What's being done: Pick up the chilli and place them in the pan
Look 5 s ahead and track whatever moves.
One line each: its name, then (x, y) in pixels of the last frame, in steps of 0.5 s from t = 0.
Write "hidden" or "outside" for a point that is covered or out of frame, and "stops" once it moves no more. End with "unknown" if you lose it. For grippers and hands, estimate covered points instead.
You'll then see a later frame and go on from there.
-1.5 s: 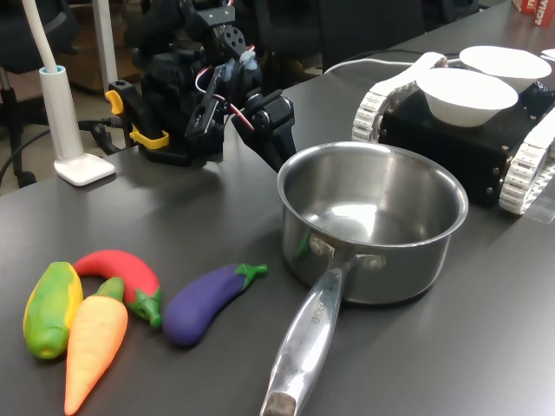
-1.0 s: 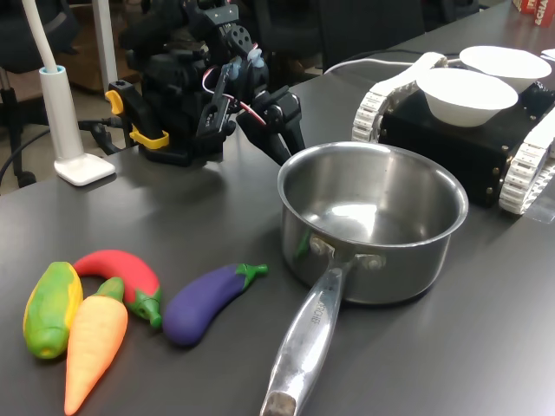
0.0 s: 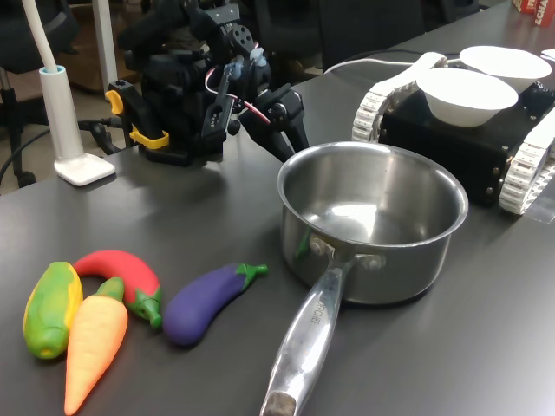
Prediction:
robot's right gripper: (309, 163) (301, 168) (293, 159) (287, 150) (288, 92) (279, 43) (263, 14) (238, 23) (183, 55) (156, 99) (151, 138)

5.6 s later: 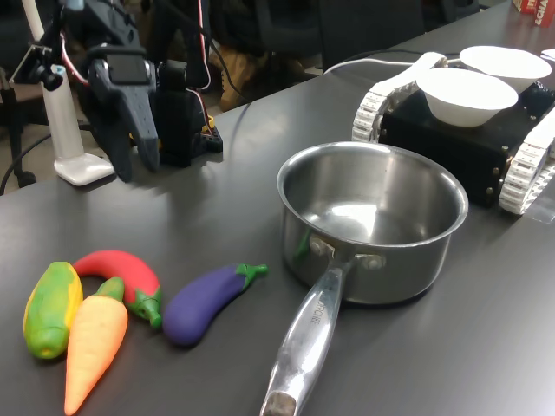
robot's right gripper: (144, 161) (136, 173) (143, 197) (131, 211) (118, 224) (139, 254) (152, 264) (139, 275) (133, 279) (125, 275) (129, 273)

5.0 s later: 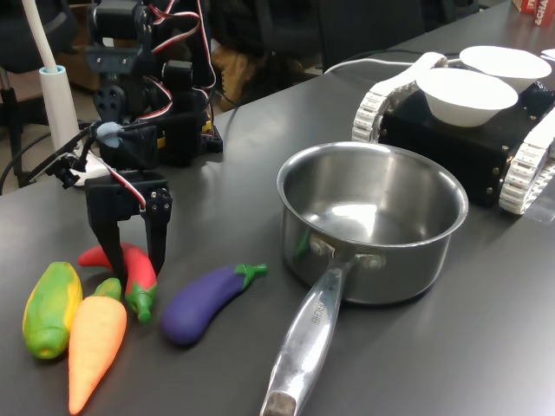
red chilli pepper: (133, 275) (131, 258) (132, 198) (131, 118) (151, 61) (212, 26) (286, 8) (347, 65) (376, 111) (376, 134) (373, 152)
robot's right gripper: (129, 273) (142, 252) (148, 202) (154, 104) (170, 7) outside outside (368, 34) (391, 86) (392, 126) (386, 137)

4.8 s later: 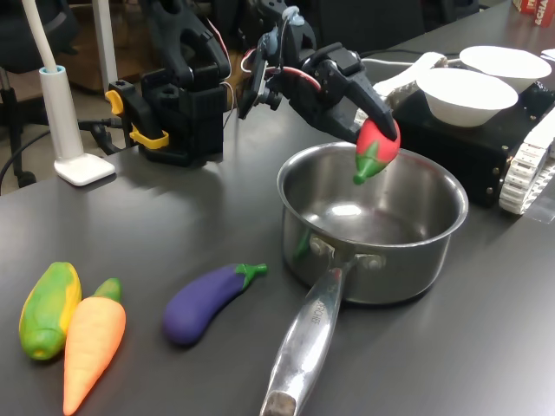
red chilli pepper: (376, 148) (368, 157) (366, 209) (367, 235) stops
robot's right gripper: (390, 131) (378, 143) (373, 132) (367, 123) (351, 121) (335, 116) (335, 114) (324, 132) (320, 142) (310, 162) (308, 164)

